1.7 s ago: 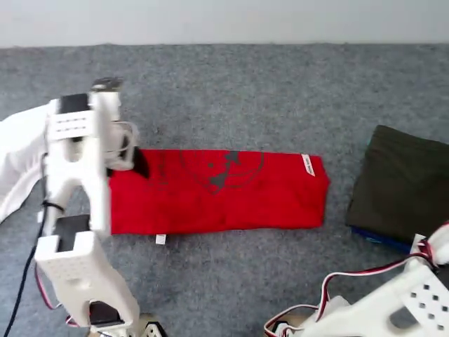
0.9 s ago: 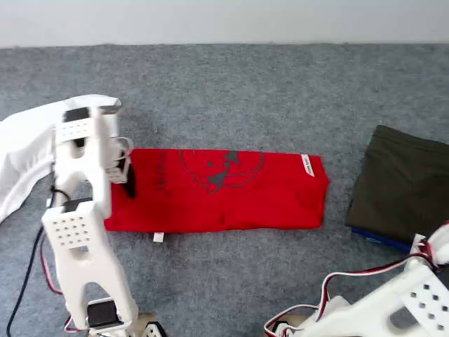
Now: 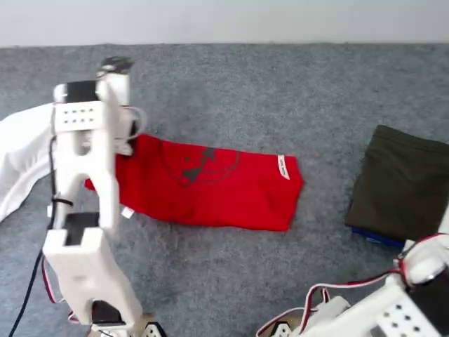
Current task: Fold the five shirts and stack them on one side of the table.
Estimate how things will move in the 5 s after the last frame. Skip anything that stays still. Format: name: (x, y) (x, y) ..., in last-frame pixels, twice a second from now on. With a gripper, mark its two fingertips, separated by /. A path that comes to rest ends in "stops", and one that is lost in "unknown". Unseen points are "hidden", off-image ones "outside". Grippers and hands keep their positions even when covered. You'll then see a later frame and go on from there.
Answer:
red T-shirt: (196, 183) (228, 187) (247, 190) (247, 190) (247, 191) (248, 193) stops
left gripper: (121, 154)/(128, 154) (210, 172)/(216, 173) (266, 183)/(274, 189) (248, 177)/(265, 186) (219, 177)/(235, 183) (229, 197)/(238, 200) (249, 204)/(262, 208) (251, 218)/(267, 224) (210, 199)/(230, 204) (122, 144)/(145, 146) (83, 152)/(104, 152)
right gripper: (412, 263)/(426, 270) (402, 266)/(417, 273) (396, 267)/(411, 275) (396, 267)/(411, 275) (396, 267)/(411, 275) (396, 267)/(411, 275) (396, 267)/(411, 275) (396, 267)/(411, 275) (376, 254)/(393, 260) (334, 222)/(353, 224) (318, 200)/(337, 201)

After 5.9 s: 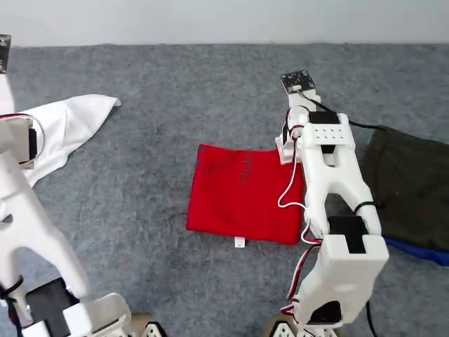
red T-shirt: (248, 194) (248, 192) (249, 191) (252, 188) (265, 183) (262, 176) (266, 170) (267, 169) (267, 168) (264, 163) (305, 159)
right gripper: (290, 161)/(307, 160) (284, 175)/(305, 173) (277, 189)/(303, 186) (278, 198)/(305, 192) (308, 181)/(326, 174) (304, 161)/(321, 149) (292, 151)/(324, 148) (266, 158)/(312, 156) (269, 173)/(308, 172) (281, 165)/(295, 164) (315, 139)/(323, 139)

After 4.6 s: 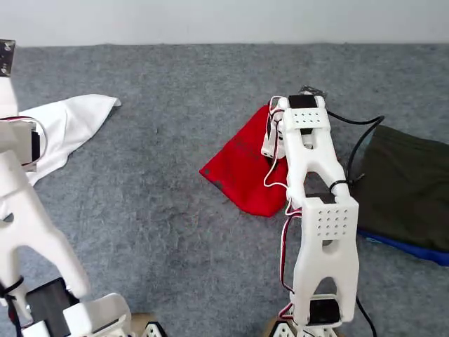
red T-shirt: (264, 162) (316, 158) (366, 169) (407, 180) (408, 185) stops
left gripper: (15, 168)/(34, 164) (15, 168)/(34, 164) (15, 168)/(34, 164) (15, 168)/(34, 164) (15, 168)/(34, 164) (15, 168)/(34, 164) (13, 176)/(32, 171) (8, 195)/(27, 189) (0, 230)/(7, 223) (0, 219)/(24, 204) (11, 209)/(31, 202)
right gripper: (284, 162)/(292, 161) (323, 133)/(330, 133) (387, 151)/(394, 153) (439, 166)/(446, 169) (442, 169)/(448, 173) (444, 174)/(448, 183) (442, 179)/(448, 190) (434, 182)/(448, 193) (384, 216)/(405, 224) (374, 226)/(396, 231) (374, 226)/(396, 231)

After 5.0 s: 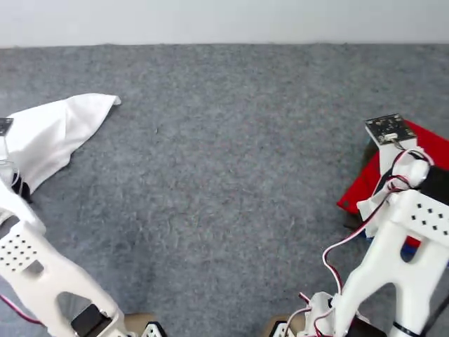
white printed T-shirt: (43, 142) (44, 138) (85, 146) (136, 157) (177, 166) (177, 166) (177, 166) (178, 167) (180, 169) (184, 173) (186, 175)
left gripper: (11, 209)/(31, 202) (27, 171)/(37, 167) (89, 161)/(101, 162) (161, 158)/(180, 164) (204, 146)/(229, 154) (111, 156)/(135, 158) (54, 171)/(79, 171) (30, 180)/(56, 178) (44, 188)/(73, 187) (70, 209)/(104, 212) (66, 227)/(101, 229)
right gripper: (374, 226)/(396, 231) (374, 226)/(396, 231) (370, 225)/(392, 230) (366, 224)/(387, 228) (347, 221)/(369, 222) (258, 236)/(278, 227) (216, 246)/(236, 235) (213, 247)/(231, 240) (247, 237)/(253, 234) (280, 224)/(286, 221) (298, 220)/(304, 217)

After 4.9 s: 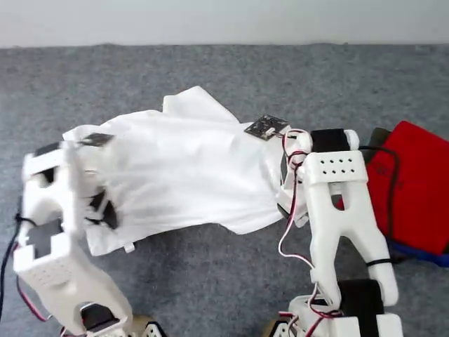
white printed T-shirt: (187, 175) (184, 176) (184, 176) (185, 171) (188, 160) (191, 148) (196, 130) (213, 138) (225, 171) (217, 199) (202, 182)
left gripper: (79, 225)/(116, 229) (42, 231)/(77, 228) (70, 238)/(105, 242) (100, 245)/(132, 254) (93, 223)/(115, 230) (87, 201)/(98, 206) (41, 130)/(47, 129) (8, 120)/(11, 118) (0, 151)/(2, 149) (17, 162)/(24, 160) (49, 130)/(58, 128)
right gripper: (295, 220)/(301, 217) (304, 220)/(310, 217) (304, 220)/(310, 217) (307, 208)/(313, 205) (315, 178)/(321, 175) (322, 148)/(329, 146) (329, 104)/(336, 101) (394, 72)/(401, 72) (445, 85)/(448, 86) (400, 106)/(403, 106) (322, 71)/(329, 69)

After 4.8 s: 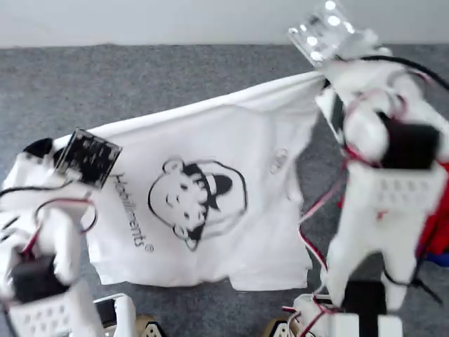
white printed T-shirt: (203, 190) (201, 171) (199, 153) (203, 168) (207, 183) (212, 199) (209, 199) (210, 202) (210, 199) (209, 195) (208, 193)
left gripper: (43, 143)/(51, 140) (59, 111)/(67, 109) (75, 79)/(83, 77) (86, 128)/(94, 127) (97, 176)/(104, 176) (107, 225)/(115, 226) (89, 230)/(110, 240) (82, 201)/(105, 209) (90, 172)/(109, 175) (98, 164)/(116, 165) (78, 142)/(97, 140)
right gripper: (328, 79)/(335, 77) (313, 59)/(320, 57) (298, 39)/(304, 36) (298, 103)/(305, 101) (298, 168)/(305, 166) (298, 232)/(306, 231) (298, 236)/(309, 234) (299, 210)/(321, 200) (289, 155)/(309, 150) (281, 146)/(301, 141) (280, 133)/(300, 128)

